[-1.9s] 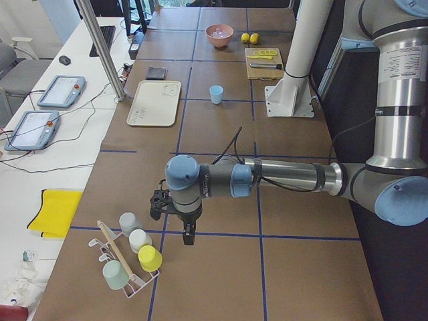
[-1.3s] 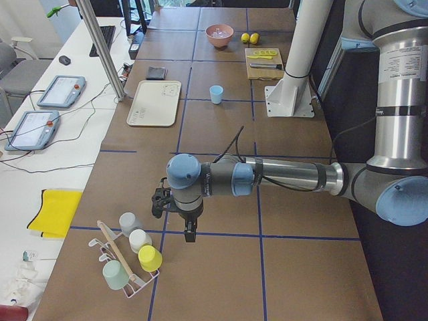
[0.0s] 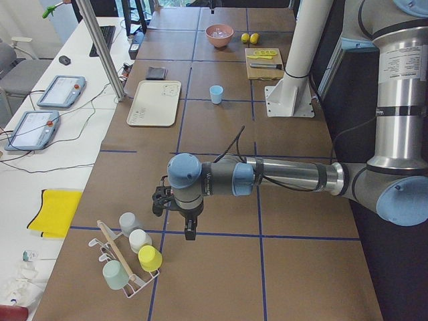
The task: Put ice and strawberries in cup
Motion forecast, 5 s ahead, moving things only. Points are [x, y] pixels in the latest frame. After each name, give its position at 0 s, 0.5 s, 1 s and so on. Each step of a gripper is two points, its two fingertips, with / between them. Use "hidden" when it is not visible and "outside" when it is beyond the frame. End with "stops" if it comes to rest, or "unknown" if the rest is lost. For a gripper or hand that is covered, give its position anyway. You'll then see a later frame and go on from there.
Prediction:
left gripper: [190, 239]/[191, 233] [190, 238]/[190, 232] [189, 237]/[190, 230] [189, 236]/[190, 229] [189, 235]/[190, 228] [189, 234]/[189, 227] [189, 233]/[189, 226] [189, 232]/[190, 226] [189, 232]/[190, 225] [192, 231]/[192, 225] [194, 231]/[195, 224]
right gripper: [213, 14]/[213, 12] [216, 19]/[216, 17] [219, 24]/[219, 22] [220, 26]/[219, 24] [220, 29]/[219, 27] stops

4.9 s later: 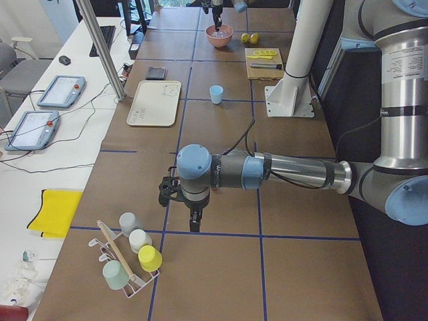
clear ice cube: [218, 31] [217, 24] [212, 33] [209, 45] [211, 63] [213, 81] hidden hidden hidden hidden hidden
left gripper: [195, 231]/[195, 225] [194, 230]/[195, 223] [195, 228]/[195, 221] [195, 226]/[196, 219] [197, 227]/[197, 220] [198, 227]/[198, 221] [198, 227]/[199, 220] stops
right gripper: [218, 31]/[218, 30] [217, 25]/[217, 23] [212, 33]/[212, 32] [209, 45]/[209, 44] [211, 63]/[212, 62] [213, 81]/[214, 80] [214, 87]/[215, 86] [214, 88]/[215, 86] [214, 86]/[214, 84] [213, 77]/[214, 75] [212, 55]/[213, 53]

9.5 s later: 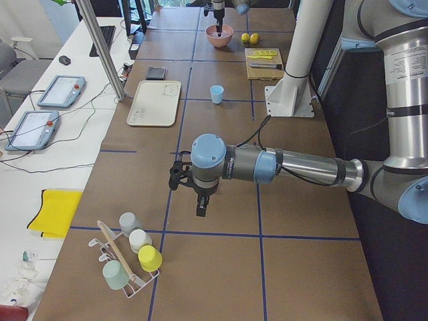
clear ice cube: [220, 35] [220, 35] [220, 35] [221, 35] [218, 37] [216, 39] [216, 48] [218, 69] [219, 79] hidden hidden
right gripper: [219, 37]/[219, 35] [220, 37]/[220, 35] [220, 36]/[220, 35] [221, 36]/[221, 35] [218, 38]/[219, 36] [215, 39]/[217, 38] [214, 49]/[217, 48] [216, 70]/[219, 68] [217, 82]/[220, 80] [216, 86]/[219, 84] [210, 76]/[215, 73]

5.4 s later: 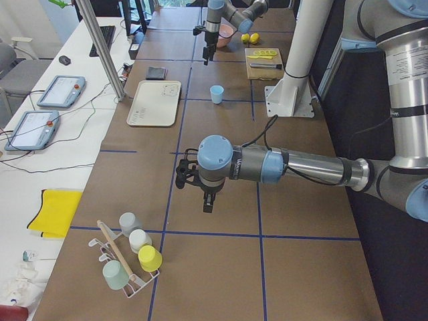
right gripper: [205, 65]/[211, 61] [209, 53]/[213, 50] [212, 42]/[214, 39] [215, 33]/[215, 31] [215, 34]/[216, 32] stops

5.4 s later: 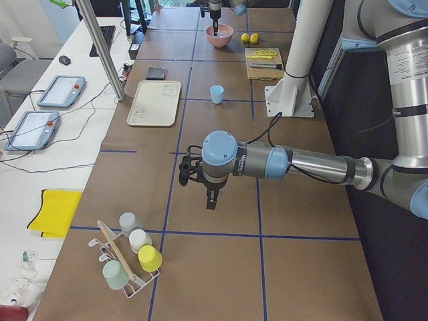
left gripper: [211, 209]/[211, 202] [211, 208]/[211, 202] [211, 208]/[211, 202] [211, 208]/[212, 202] [211, 207]/[212, 201] [211, 205]/[212, 199] [211, 196]/[212, 190] stops
right gripper: [215, 36]/[215, 35] [214, 44]/[214, 42] [213, 51]/[214, 50] [213, 64]/[214, 62] [214, 78]/[215, 77] [213, 86]/[215, 83] [208, 76]/[213, 70] [206, 63]/[210, 57] [204, 50]/[207, 45] [203, 42]/[205, 37] [203, 41]/[205, 36]

